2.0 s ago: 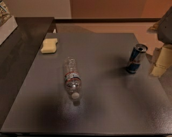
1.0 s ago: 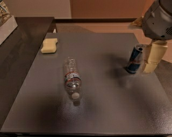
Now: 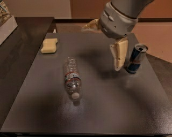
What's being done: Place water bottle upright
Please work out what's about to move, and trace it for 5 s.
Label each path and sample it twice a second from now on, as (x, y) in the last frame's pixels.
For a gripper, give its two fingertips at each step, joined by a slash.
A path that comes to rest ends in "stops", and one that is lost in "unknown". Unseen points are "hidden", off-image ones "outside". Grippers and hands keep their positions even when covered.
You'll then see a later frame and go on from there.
clear plastic water bottle: (72, 77) (72, 77) (72, 77) (72, 77) (72, 77) (72, 77) (72, 77) (71, 77) (68, 73) (64, 67) (61, 61)
robot gripper: (82, 30)/(117, 71) (65, 38)/(108, 71) (53, 50)/(103, 72) (50, 66)/(100, 74) (49, 77)/(98, 76) (51, 82)/(95, 79) (55, 84)/(92, 81) (60, 82)/(83, 81) (59, 77)/(77, 79) (55, 67)/(70, 74) (53, 58)/(64, 70)

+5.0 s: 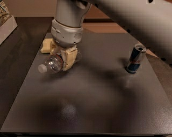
clear plastic water bottle: (61, 61) (60, 58) (60, 55) (59, 55) (58, 56) (56, 58) (53, 61) (50, 66) (49, 70) (49, 72) (49, 75)
robot gripper: (53, 58)/(64, 70) (53, 52)/(61, 68) (54, 49)/(58, 64) (53, 49)/(57, 64) (52, 51)/(55, 66) (50, 54)/(52, 69) (46, 56)/(49, 72) (44, 61)/(47, 76) (43, 64)/(47, 79) (43, 67)/(48, 82) (43, 69)/(48, 85)

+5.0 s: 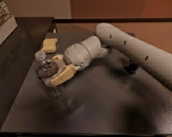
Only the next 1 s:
clear plastic water bottle: (49, 75) (51, 77) (54, 80)
robot gripper: (43, 69)/(48, 85) (44, 67)/(53, 88) (44, 61)/(67, 96)

